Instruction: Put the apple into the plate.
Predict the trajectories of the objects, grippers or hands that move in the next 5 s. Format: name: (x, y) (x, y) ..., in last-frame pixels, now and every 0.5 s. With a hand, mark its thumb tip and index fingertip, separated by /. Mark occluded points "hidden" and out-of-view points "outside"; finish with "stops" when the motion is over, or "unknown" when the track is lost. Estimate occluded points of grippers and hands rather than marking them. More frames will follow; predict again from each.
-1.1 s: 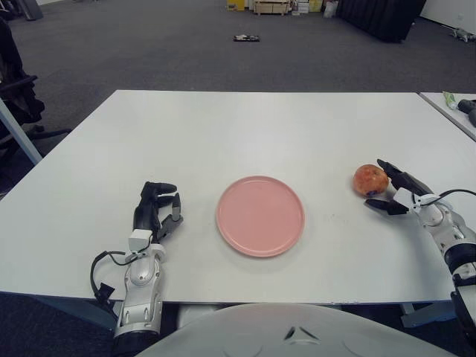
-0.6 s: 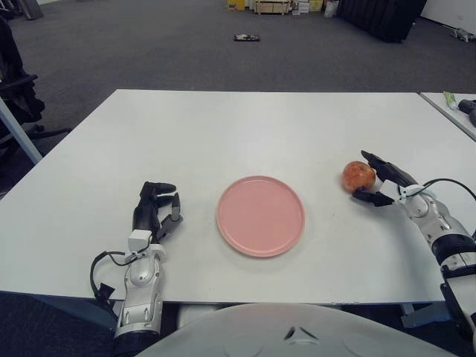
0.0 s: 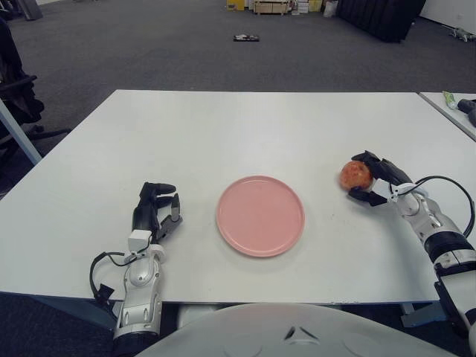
red apple: (356, 176) (357, 177) (357, 175) (353, 166) (339, 153) (314, 152) (285, 164) (274, 184) (271, 208) (269, 210) (267, 212)
right robot hand: (349, 193)/(353, 158) (351, 194)/(352, 160) (352, 193)/(352, 159) (347, 185)/(346, 150) (332, 174)/(330, 136) (310, 175)/(303, 134) (288, 187)/(270, 148) (283, 205)/(257, 170) (283, 226)/(253, 198) (281, 219)/(248, 178) (278, 211)/(242, 158)

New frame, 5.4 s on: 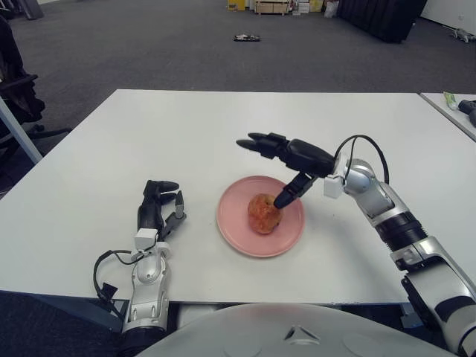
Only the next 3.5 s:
right robot hand: (276, 205)/(238, 142) (292, 161)/(278, 106) (313, 120)/(327, 77) (317, 136)/(328, 106) (320, 152)/(329, 135) (324, 168)/(330, 164) (323, 177)/(327, 174) (325, 180)/(326, 177)

